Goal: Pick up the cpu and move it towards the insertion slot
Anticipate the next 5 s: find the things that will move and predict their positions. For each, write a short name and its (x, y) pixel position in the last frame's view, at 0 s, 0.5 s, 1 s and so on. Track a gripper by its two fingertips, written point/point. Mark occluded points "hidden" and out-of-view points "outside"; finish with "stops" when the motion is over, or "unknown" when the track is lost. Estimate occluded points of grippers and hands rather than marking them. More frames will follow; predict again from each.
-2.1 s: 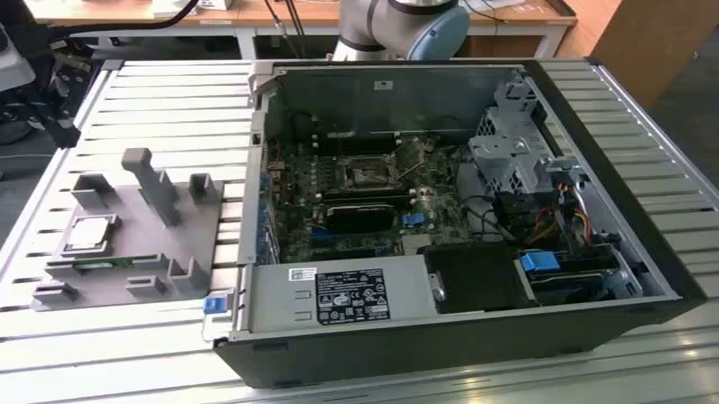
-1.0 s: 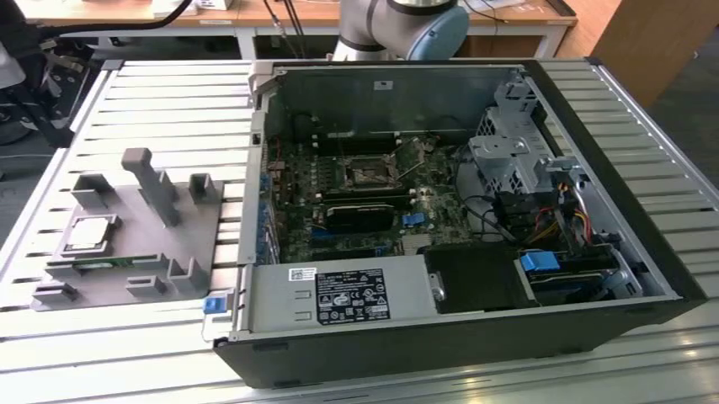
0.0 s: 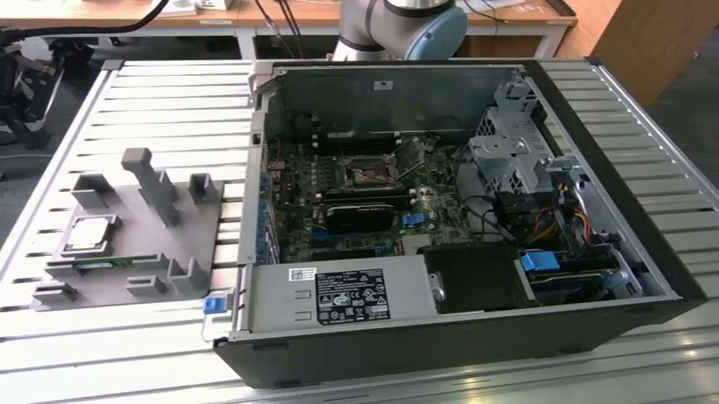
gripper: (40, 143)/(39, 143) (29, 145)/(29, 145) (24, 147)/(24, 147) (23, 150)/(22, 150) (29, 155)/(16, 156) (38, 159)/(7, 160) (47, 162)/outside (53, 166)/(1, 169) (55, 170)/(3, 173) (58, 173)/(6, 176) (61, 177)/(10, 180)

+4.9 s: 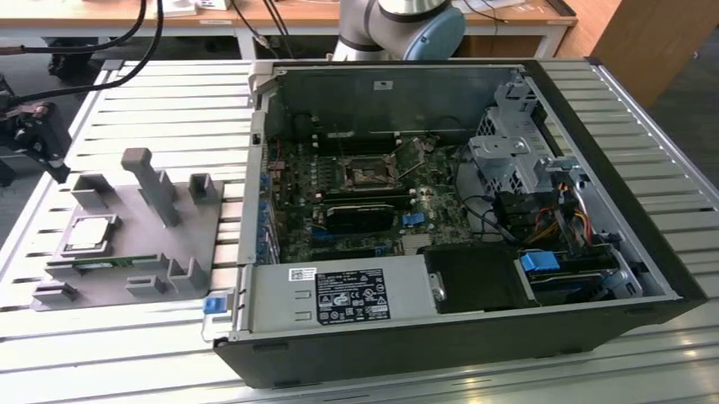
gripper: (60, 176)/(9, 179) (63, 181)/(13, 184) (67, 185)/(17, 188) (69, 188)/(20, 191) (72, 191)/(24, 194) (75, 194)/(27, 198) (77, 198)/(30, 201) (80, 202)/(34, 205) (84, 206)/(38, 209) (87, 210)/(42, 214) (90, 214)/(46, 217)

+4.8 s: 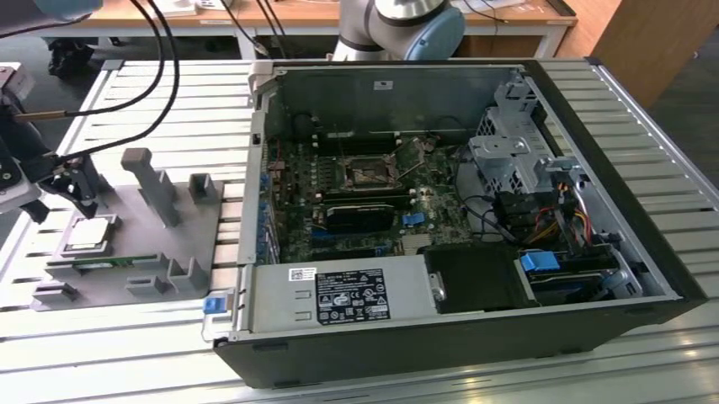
gripper: (89, 212)/(44, 216) (91, 215)/(47, 219) (94, 218)/(50, 222) (96, 220)/(52, 223) (101, 222)/(58, 226) (104, 225)/(60, 228) (108, 227)/(61, 230) (109, 229)/(63, 232) (110, 231)/(63, 234) stops

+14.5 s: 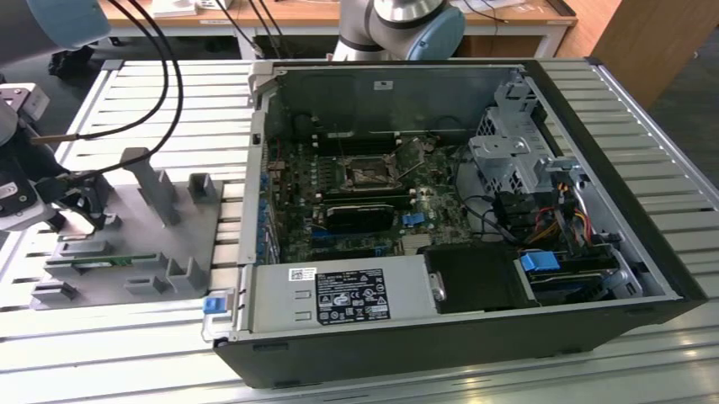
silver CPU chip: (79, 222) (78, 221) (78, 221) (78, 220) (77, 219) (76, 218) (75, 218) (74, 217) (72, 215) (70, 213) (68, 211)
gripper: (98, 224)/(63, 226) (97, 224)/(63, 226) (97, 223)/(63, 225) (96, 222)/(62, 224) (96, 222)/(61, 224) (96, 221)/(61, 224) (95, 221)/(61, 223) (94, 220)/(59, 222) (92, 218)/(57, 220) (90, 215)/(55, 218) (88, 213)/(52, 215)

